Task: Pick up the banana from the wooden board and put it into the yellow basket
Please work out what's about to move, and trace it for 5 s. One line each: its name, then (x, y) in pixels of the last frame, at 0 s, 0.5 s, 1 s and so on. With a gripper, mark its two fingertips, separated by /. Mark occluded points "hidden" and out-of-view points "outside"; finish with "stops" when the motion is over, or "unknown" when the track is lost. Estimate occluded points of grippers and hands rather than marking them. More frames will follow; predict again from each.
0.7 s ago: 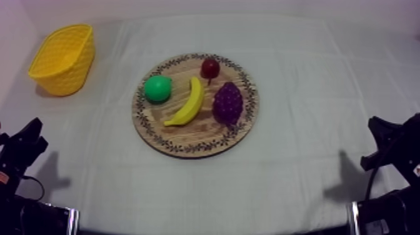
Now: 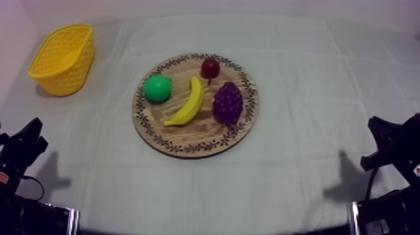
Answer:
robot's left gripper: (40, 122)/(40, 122) (40, 122)/(40, 122) (40, 122)/(40, 122) (41, 124)/(41, 124) (21, 102)/(21, 102) (6, 41)/(6, 41) (78, 36)/(80, 37) (136, 61)/(145, 63) (160, 70)/(194, 76) (177, 81)/(212, 88) (181, 92)/(212, 99)

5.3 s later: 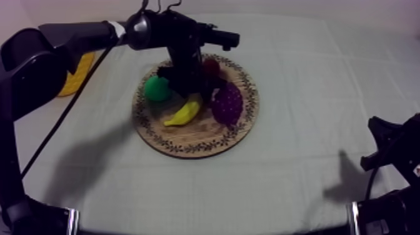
yellow banana: (189, 105) (144, 71) (98, 37) (74, 32) (65, 46) (56, 60) (56, 69) hidden hidden hidden hidden
robot's left gripper: (186, 96)/(209, 101) (189, 85)/(204, 88) (119, 23)/(134, 23) (59, 9)/(72, 7) (51, 35)/(63, 32) (38, 38)/(55, 34) (20, 36)/(36, 31) outside outside (9, 106)/(9, 106) (43, 121)/(43, 121)

